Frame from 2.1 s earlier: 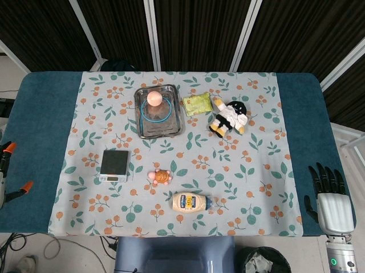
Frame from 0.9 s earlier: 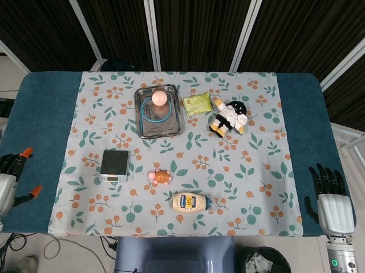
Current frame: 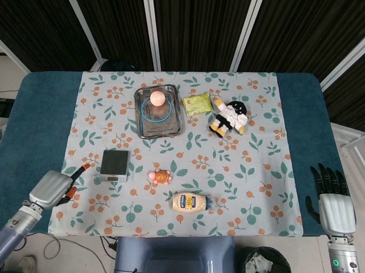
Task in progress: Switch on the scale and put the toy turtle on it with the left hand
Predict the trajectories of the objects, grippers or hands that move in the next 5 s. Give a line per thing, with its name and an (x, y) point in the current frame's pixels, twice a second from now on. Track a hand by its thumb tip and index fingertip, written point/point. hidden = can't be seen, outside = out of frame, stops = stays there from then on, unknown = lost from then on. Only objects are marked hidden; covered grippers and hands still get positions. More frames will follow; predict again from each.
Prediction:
left robot hand: (75, 189)/(88, 165) (81, 193)/(95, 172) (84, 196)/(97, 176) (85, 197)/(98, 177) (86, 197)/(99, 177) (87, 197)/(101, 177) (87, 197)/(102, 178) (88, 197)/(102, 178) (88, 197)/(103, 178) (88, 195)/(102, 175) (95, 187)/(109, 161)

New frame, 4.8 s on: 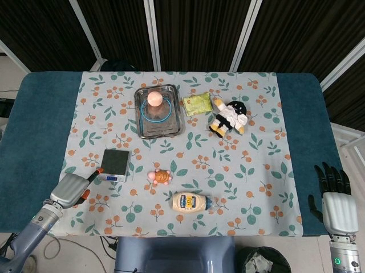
pink and orange toy turtle: (160, 177) (160, 177) (160, 177) (160, 177) (160, 177) (161, 177) (162, 177) (161, 171) (130, 159) (117, 160) (116, 162)
left robot hand: (88, 191)/(102, 169) (105, 182)/(119, 148) (138, 180)/(155, 145) (152, 182)/(167, 154) (158, 182)/(172, 160) (162, 181)/(175, 164) (163, 181)/(176, 166) (161, 175)/(175, 160) (129, 165)/(143, 148) (115, 167)/(128, 149) (112, 171)/(125, 148)

